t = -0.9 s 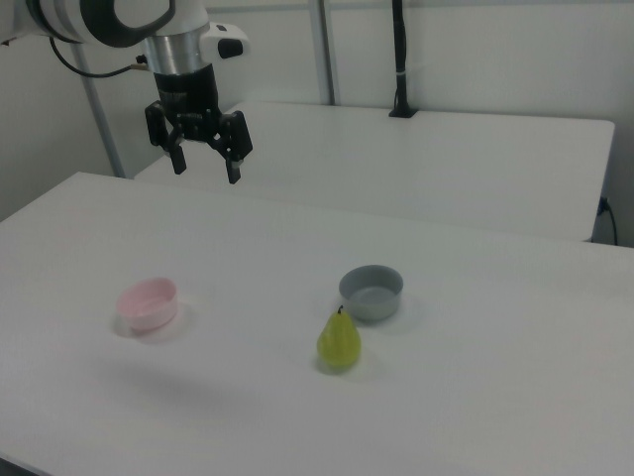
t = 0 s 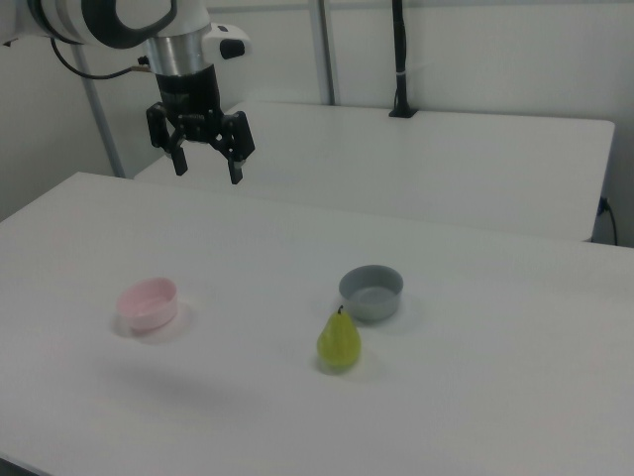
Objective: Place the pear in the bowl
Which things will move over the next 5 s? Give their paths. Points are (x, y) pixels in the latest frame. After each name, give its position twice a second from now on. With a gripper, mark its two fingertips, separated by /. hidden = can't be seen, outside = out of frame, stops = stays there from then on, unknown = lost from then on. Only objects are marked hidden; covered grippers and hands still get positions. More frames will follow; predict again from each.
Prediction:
green pear: (339, 341) (339, 341) (339, 341) (339, 341) (337, 339) (336, 338) (332, 332) (305, 289) (278, 246) (250, 208) (216, 227)
gripper: (236, 181)/(186, 174) (279, 188)/(219, 195) (325, 213)/(266, 214) (353, 276)/(301, 270) (363, 324)/(315, 316) (358, 342)/(318, 336) (352, 337)/(319, 332) (336, 292)/(302, 287) (316, 245)/(279, 240) (269, 210)/(233, 206) (199, 215)/(166, 210)

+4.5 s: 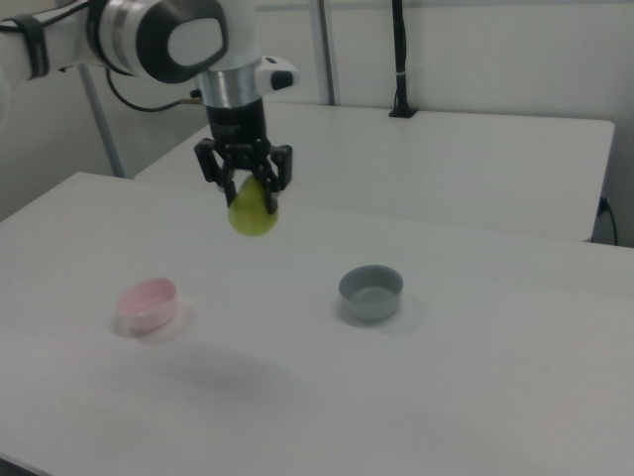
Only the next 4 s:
green pear: (253, 206) (218, 226) (183, 245) (152, 265) (142, 288) (144, 292) (147, 295) stops
gripper: (275, 211)/(239, 207) (203, 214)/(170, 209) (171, 234)/(141, 231) (165, 267)/(138, 263) (157, 290)/(130, 287) (164, 295)/(130, 291) (161, 265)/(123, 259) (181, 222)/(145, 213) (218, 201)/(176, 191)

